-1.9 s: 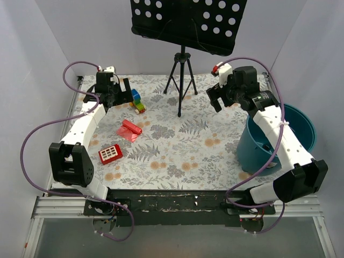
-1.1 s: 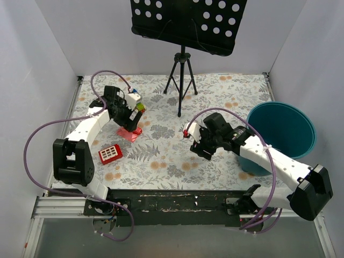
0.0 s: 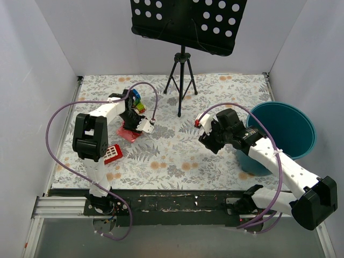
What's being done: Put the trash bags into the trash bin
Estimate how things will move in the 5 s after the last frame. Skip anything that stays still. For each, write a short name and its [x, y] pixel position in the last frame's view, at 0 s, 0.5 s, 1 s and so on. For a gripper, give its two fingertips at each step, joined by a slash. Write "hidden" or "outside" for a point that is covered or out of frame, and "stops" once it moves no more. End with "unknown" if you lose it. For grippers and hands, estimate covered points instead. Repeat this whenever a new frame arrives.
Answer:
red trash bag roll: [132, 127] [137, 131] [147, 139] [147, 151] [144, 161] [150, 161] [155, 163] [157, 165] [162, 160] [171, 152] [172, 150]
red trash bag: [128, 134] [137, 139] [152, 144] [155, 154] [153, 161] [155, 159] [159, 152] [165, 145] [173, 141] [179, 133] [180, 129]
robot's left gripper: [137, 128]/[135, 133] [140, 132]/[141, 135] [152, 135]/[154, 134] [148, 146]/[150, 145] [141, 156]/[143, 154] [134, 158]/[142, 151] [139, 154]/[147, 147] [138, 151]/[146, 143] [154, 171]/[161, 162] [161, 150]/[167, 142] [163, 147]/[169, 140]
robot's right gripper: [206, 147]/[212, 136] [202, 144]/[208, 133] [185, 143]/[193, 132] [168, 159]/[170, 146] [158, 167]/[157, 153] [154, 160]/[154, 160] [160, 140]/[160, 140] [177, 127]/[177, 127] [189, 124]/[189, 124] [189, 119]/[189, 119] [188, 111]/[188, 111]

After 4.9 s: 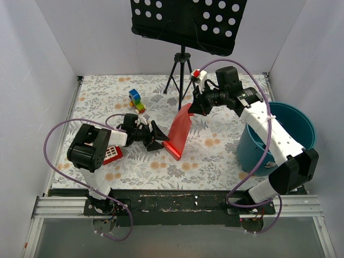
red trash bag roll: [171, 150] [173, 150] [174, 149] [176, 148] [177, 147] [178, 147] [179, 146] [179, 147] [183, 144] [188, 141] [189, 142]
red trash bag: [180, 130] [182, 126] [187, 117] [191, 114] [193, 111] [196, 108] [199, 106] [201, 105] [206, 104] [213, 102] [213, 103]
robot's left gripper: [163, 147]/[169, 140] [163, 147]/[170, 140] [166, 147]/[172, 140] [168, 146]/[175, 140] [168, 146]/[175, 140] [171, 145]/[178, 139] [171, 145]/[179, 139] [171, 145]/[179, 139] [177, 144]/[183, 139] [178, 143]/[184, 139] [181, 141]/[187, 138]
robot's right gripper: [188, 111]/[188, 111] [191, 104]/[191, 104] [201, 90]/[201, 90] [206, 82]/[206, 82] [211, 76]/[211, 76] [214, 74]/[214, 74] [218, 71]/[218, 71] [223, 67]/[223, 67] [225, 73]/[225, 73] [238, 67]/[238, 67] [238, 68]/[238, 68]

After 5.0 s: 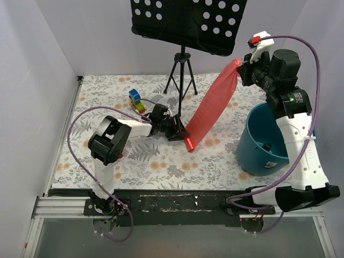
red trash bag roll: [189, 142] [193, 141] [192, 142] [193, 142] [193, 141] [196, 139] [176, 142] [164, 138] [151, 134] [150, 132] [150, 129]
red trash bag: [213, 103] [218, 100] [220, 98] [222, 97] [224, 95] [226, 100] [208, 134] [199, 135] [191, 135] [189, 135] [189, 134]
robot's left gripper: [181, 141]/[188, 138] [184, 140]/[190, 137] [184, 139]/[191, 136] [184, 139]/[191, 136] [185, 139]/[191, 136] [192, 135]/[194, 135] [177, 136]/[178, 137] [158, 122]/[160, 123] [154, 127]/[155, 129] [153, 126]/[154, 128] [153, 123]/[154, 125]
robot's right gripper: [238, 68]/[238, 68] [244, 65]/[244, 65] [246, 59]/[246, 59] [251, 59]/[251, 59] [254, 55]/[254, 55] [256, 63]/[256, 63] [239, 83]/[257, 75] [192, 96]/[199, 80] [162, 125]/[160, 106] [157, 127]/[155, 114] [157, 125]/[156, 120]

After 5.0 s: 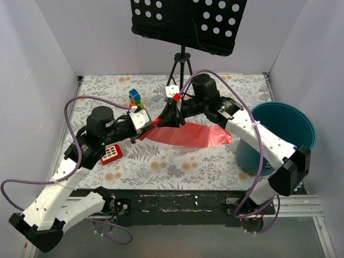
red trash bag roll: [150, 129] [151, 127] [152, 126] [151, 122] [150, 120] [143, 117] [123, 116] [105, 105] [96, 99] stops
red trash bag: [189, 134] [189, 135] [188, 134] [187, 133] [186, 133] [188, 135] [186, 139] [169, 129] [160, 109] [156, 77] [154, 76]
robot's left gripper: [153, 123]/[154, 125] [157, 123]/[159, 128] [156, 123]/[157, 126] [155, 120]/[156, 123] [154, 119]/[156, 122] [147, 111]/[149, 112] [122, 106]/[124, 106] [98, 99]/[101, 99] [95, 94]/[110, 92] [140, 115]/[149, 129] [153, 104]/[160, 120]
robot's right gripper: [157, 125]/[156, 121] [157, 123]/[157, 123] [169, 120]/[169, 105] [162, 125]/[162, 114] [159, 120]/[159, 120] [153, 126]/[153, 126] [160, 131]/[160, 131] [161, 97]/[161, 97] [152, 66]/[152, 66] [148, 29]/[148, 29] [146, 30]/[146, 30]

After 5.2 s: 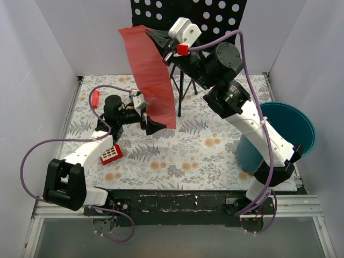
red trash bag: [153, 77] [160, 92] [158, 121] [155, 134] [158, 123] [161, 124] [161, 126] stops
robot's left gripper: [163, 111]/[167, 126] [164, 135]/[164, 136] [157, 143]/[157, 144] [160, 130]/[160, 131] [162, 114]/[163, 115] [157, 110]/[161, 117] [156, 97]/[159, 116] [166, 103]/[166, 115] [172, 113]/[171, 116] [171, 110]/[171, 112] [171, 108]/[171, 109]
robot's right gripper: [146, 28]/[146, 28] [157, 47]/[157, 47] [159, 78]/[170, 65] [183, 122]/[189, 105] [175, 138]/[178, 122] [170, 124]/[170, 124] [171, 117]/[171, 117] [172, 119]/[172, 119] [171, 117]/[171, 117] [171, 116]/[171, 116] [172, 116]/[172, 112]

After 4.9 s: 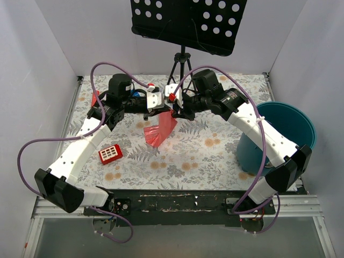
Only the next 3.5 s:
red trash bag: [161, 128] [165, 121] [163, 119] [162, 118] [163, 117] [162, 118] [159, 121] [160, 121]
robot's left gripper: [171, 109]/[171, 110] [166, 99]/[167, 100] [163, 96]/[164, 97] [163, 94]/[164, 95] [164, 94]/[165, 95] [164, 94]/[165, 94] [168, 93]/[168, 94] [165, 96]/[165, 98]
robot's right gripper: [171, 116]/[171, 116] [187, 102]/[192, 90] [183, 112]/[185, 101] [178, 106]/[179, 100] [174, 100]/[174, 100] [173, 101]/[173, 101] [165, 100]/[165, 100] [163, 101]/[163, 101]

